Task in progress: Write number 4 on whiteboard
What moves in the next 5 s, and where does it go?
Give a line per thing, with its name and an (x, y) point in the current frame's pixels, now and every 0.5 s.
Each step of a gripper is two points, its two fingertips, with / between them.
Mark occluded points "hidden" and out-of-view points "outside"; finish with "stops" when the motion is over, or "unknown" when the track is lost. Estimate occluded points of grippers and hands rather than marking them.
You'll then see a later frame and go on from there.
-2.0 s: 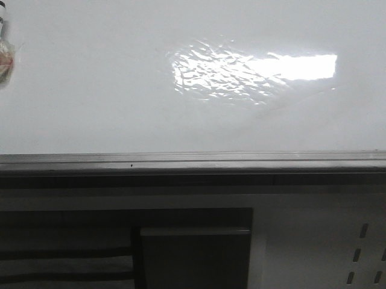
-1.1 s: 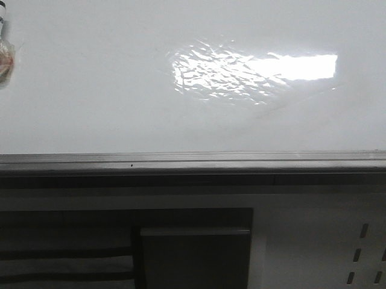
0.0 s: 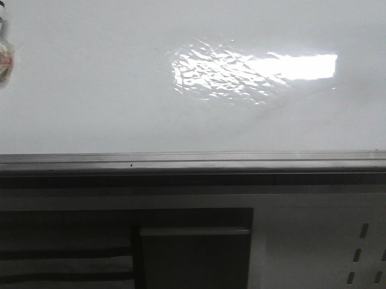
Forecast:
black marker wrapped in tape: (3, 52) (3, 52) (3, 52) (3, 52) (3, 51) (4, 50) (5, 48) (10, 47) (39, 35) (83, 16) (118, 1)
robot's left gripper: outside outside outside outside outside outside outside/(7, 67) outside (31, 28)/(35, 30) outside outside

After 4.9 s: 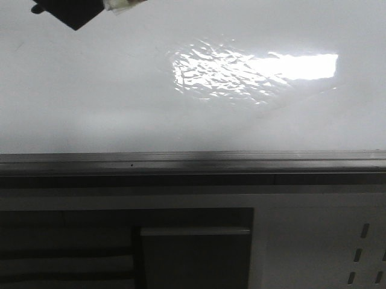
black marker wrapped in tape: (118, 1) (119, 2) (126, 2) (190, 10) (327, 40) (291, 42) (270, 64) (302, 78) (275, 114) (294, 5) (304, 9)
robot's left gripper: outside outside outside outside outside outside outside outside outside outside outside/(118, 3)
robot's right gripper: outside outside outside outside (363, 29)/(369, 27) outside (272, 46)/(280, 46) (318, 65)/(325, 66) (285, 84)/(292, 84) outside outside

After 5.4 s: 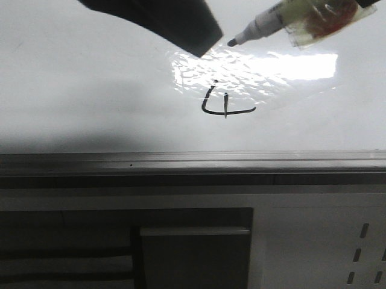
black marker wrapped in tape: (312, 13) (314, 17) (314, 18) (300, 23) (102, 9) hidden hidden hidden hidden hidden hidden
robot's left gripper: outside/(232, 7) outside/(319, 15) (308, 2)/(313, 9) (289, 11)/(294, 16) outside outside outside outside outside outside outside

